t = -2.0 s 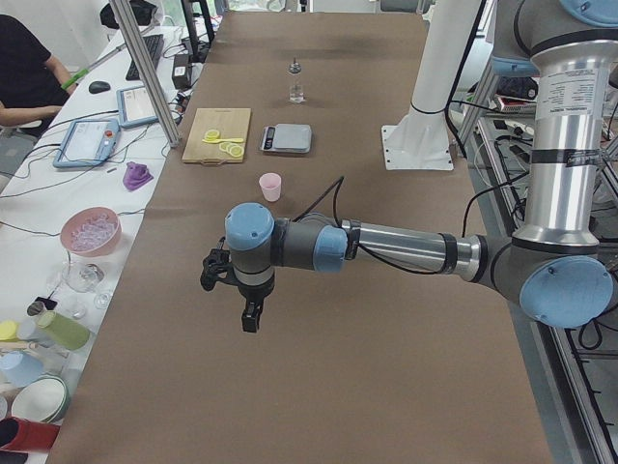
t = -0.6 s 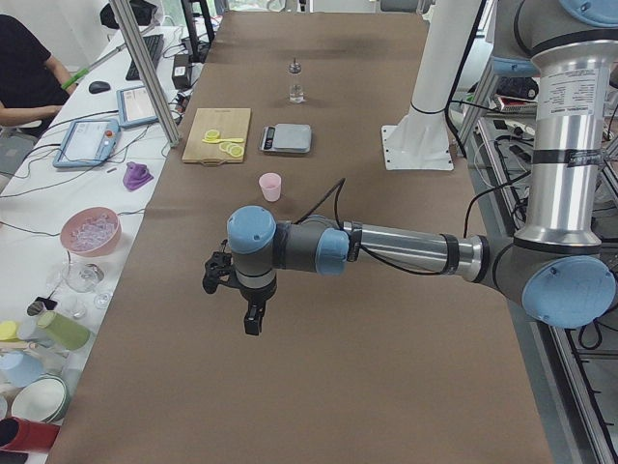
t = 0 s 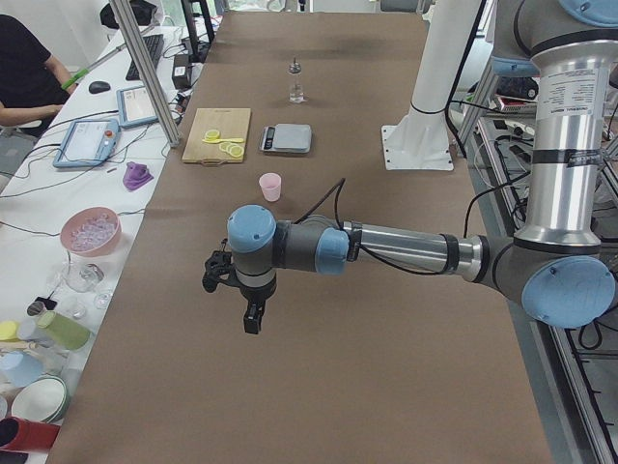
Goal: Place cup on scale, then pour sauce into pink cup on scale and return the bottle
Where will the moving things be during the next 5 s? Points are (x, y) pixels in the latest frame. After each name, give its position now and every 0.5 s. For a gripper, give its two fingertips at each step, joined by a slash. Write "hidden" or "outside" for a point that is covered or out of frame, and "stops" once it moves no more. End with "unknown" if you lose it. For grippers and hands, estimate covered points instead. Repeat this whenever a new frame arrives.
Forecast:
pink cup: (270, 187) (270, 187) (270, 187) (270, 187) (270, 187) (270, 187) (270, 187) (270, 185) (270, 183) (270, 176) (267, 150)
robot's left gripper: (257, 328)/(266, 295) (255, 325)/(265, 291) (249, 312)/(258, 279) (252, 238)/(253, 207) (269, 200)/(266, 177) (270, 200)/(267, 179) (273, 198)/(270, 179) (272, 199)/(269, 182) (271, 196)/(270, 186) (271, 184)/(271, 183) (268, 156)/(268, 156)

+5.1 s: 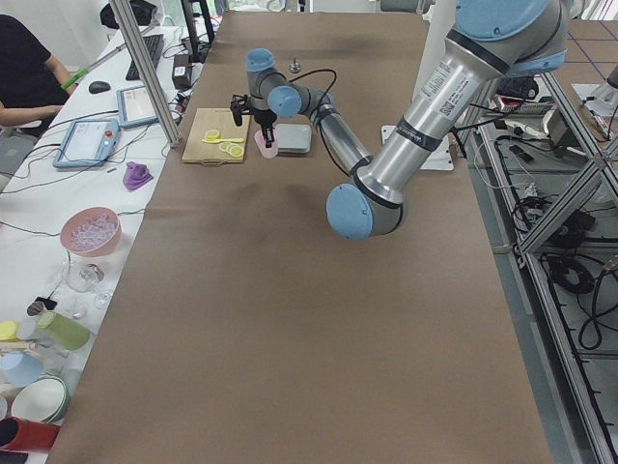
pink cup: (267, 144) (278, 123) (283, 120) (286, 121) stops
robot's left gripper: (269, 147)/(269, 146) (284, 122)/(284, 122) (286, 120)/(286, 120) (291, 125)/(291, 125) (293, 127)/(293, 126) (293, 130)/(292, 127) (296, 131)/(290, 119) (296, 129)/(289, 113) (291, 136)/(286, 118) (279, 143)/(274, 125) (269, 168)/(266, 149)
robot's right gripper: (304, 12)/(305, 6) (304, 12)/(305, 6) (304, 12)/(305, 6) (304, 12)/(305, 6) (304, 12)/(305, 6) (303, 11)/(304, 5) (303, 11)/(304, 5) (299, 8)/(297, 2) (293, 12)/(286, 6) (288, 13)/(280, 7) (287, 20)/(279, 12)

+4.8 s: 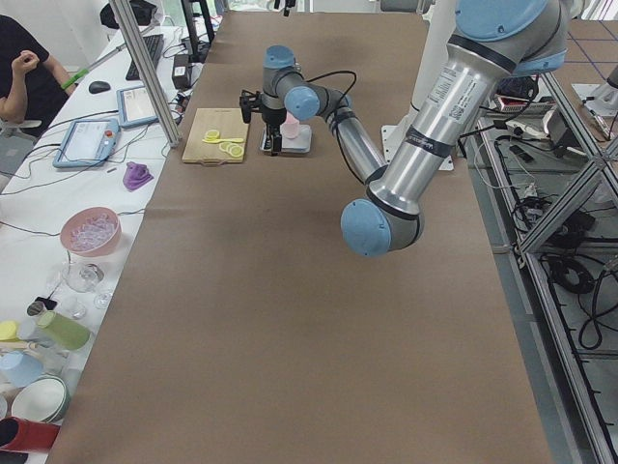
robot's left gripper: (273, 158)/(269, 138) (266, 189)/(265, 168) (266, 195)/(265, 174) stops
robot's right gripper: (286, 17)/(277, 10) (292, 31)/(284, 23) (306, 39)/(299, 30) (313, 49)/(307, 40) (315, 59)/(309, 49) (312, 72)/(306, 61) (308, 75)/(302, 64) (302, 81)/(298, 69) (301, 85)/(297, 73) (300, 88)/(295, 77) (298, 90)/(295, 80)

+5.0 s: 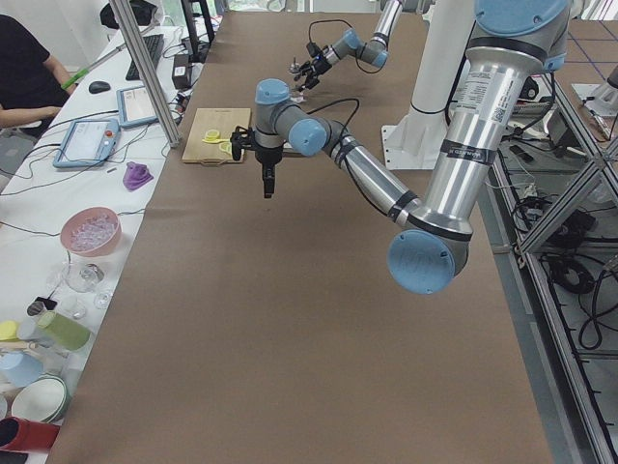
clear glass sauce bottle: (295, 83) (295, 83) (295, 83) (290, 79) (285, 76) (280, 72) (277, 71) (274, 70) (274, 72) (276, 77) (277, 81)
robot's left gripper: (267, 197)/(266, 177) (267, 197)/(266, 176) (267, 197)/(266, 176) (267, 197)/(266, 176) (267, 197)/(266, 177) (268, 199)/(267, 178) (267, 201)/(266, 180) (267, 203)/(266, 183) (260, 207)/(259, 187) (243, 218)/(245, 197) (239, 223)/(241, 201)
robot's right gripper: (298, 90)/(295, 80) (298, 90)/(295, 80) (297, 90)/(294, 82) (297, 90)/(294, 82) (291, 87)/(288, 78) (280, 80)/(277, 69) (272, 76)/(268, 62) (271, 76)/(267, 61) (274, 79)/(270, 63) (276, 84)/(272, 69) (276, 87)/(273, 72)

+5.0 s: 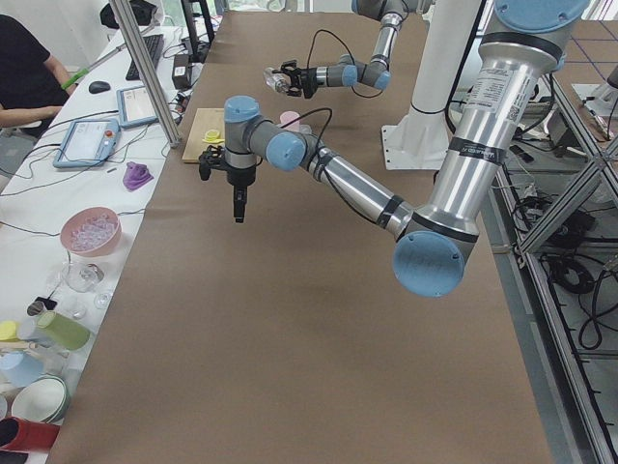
clear glass sauce bottle: (277, 81) (278, 85) (278, 86) (278, 87) (277, 86) (278, 87) (279, 87) (278, 87) (272, 82) (269, 76) (268, 68)
robot's left gripper: (239, 223)/(241, 201) (237, 228)/(239, 207) (235, 231)/(237, 210) (234, 235)/(237, 213) (235, 237)/(237, 215) (235, 238)/(237, 216) (234, 236)/(236, 215) (233, 234)/(235, 212) (231, 230)/(234, 209) (229, 224)/(232, 203) (229, 220)/(232, 198)
robot's right gripper: (276, 87)/(273, 72) (277, 88)/(274, 75) (279, 89)/(276, 77) (277, 90)/(275, 79) (277, 89)/(274, 78) (277, 89)/(274, 77) (277, 90)/(275, 77) (276, 93)/(275, 78) (272, 89)/(270, 74) (266, 83)/(264, 67) (268, 75)/(267, 61)

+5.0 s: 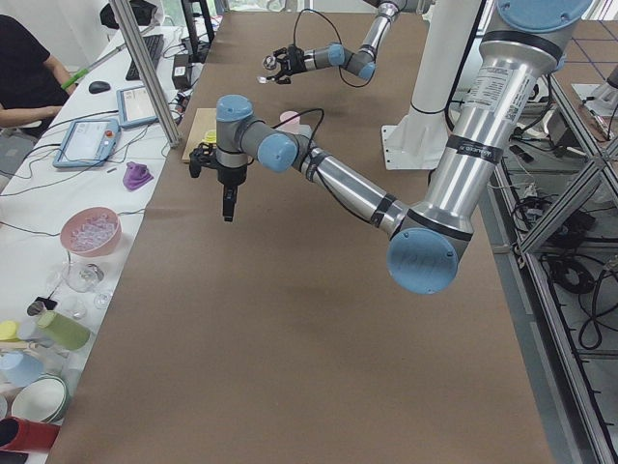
clear glass sauce bottle: (267, 69) (269, 64) (271, 60) (272, 56) (273, 59) (273, 61) (273, 64) stops
robot's right gripper: (268, 75)/(267, 61) (270, 68)/(270, 56) (270, 61)/(270, 51) (272, 63)/(272, 55) (274, 67)/(275, 59) (275, 69)/(275, 61) (274, 71)/(274, 63) stops

